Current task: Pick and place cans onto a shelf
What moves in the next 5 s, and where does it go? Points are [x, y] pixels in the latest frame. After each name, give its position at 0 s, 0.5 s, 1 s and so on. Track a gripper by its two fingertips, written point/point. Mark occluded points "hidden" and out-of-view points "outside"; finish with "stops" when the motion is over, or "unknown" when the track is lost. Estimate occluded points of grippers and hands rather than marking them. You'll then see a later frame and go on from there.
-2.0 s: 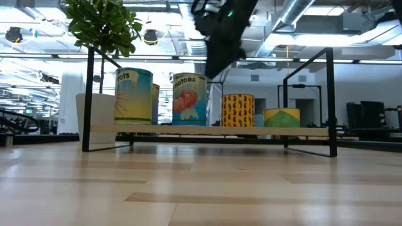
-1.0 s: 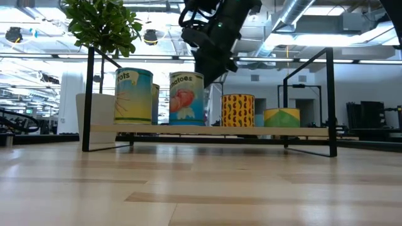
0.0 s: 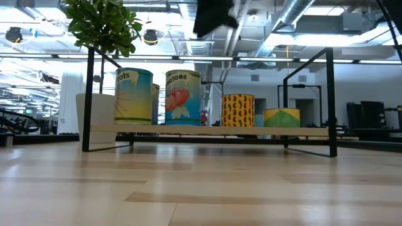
robot's left gripper: outside outside outside outside outside outside outside outside outside [92, 12]/outside [97, 27]/[87, 16]
robot's right gripper: [192, 36]/[197, 41] outside outside outside outside outside outside outside outside outside outside

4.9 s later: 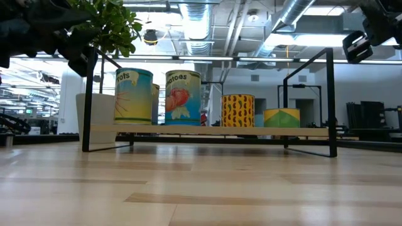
robot's left gripper: [98, 28]/[89, 18] [89, 24]/[79, 13] [81, 36]/[71, 27] [81, 45]/[71, 38] [83, 35]/[74, 28] [89, 37]/[80, 29] [92, 35]/[84, 28] [92, 40]/[84, 33] [92, 41]/[84, 34] [92, 41]/[84, 34] [92, 45]/[84, 38]
robot's right gripper: outside/[362, 3] [384, 2]/[365, 16] [372, 28]/[355, 39] [367, 38]/[353, 49] [366, 32]/[351, 42] [366, 34]/[351, 44] [367, 35]/[352, 44] [367, 34]/[352, 44] [367, 33]/[351, 42] [363, 23]/[348, 32] [363, 22]/[348, 32]

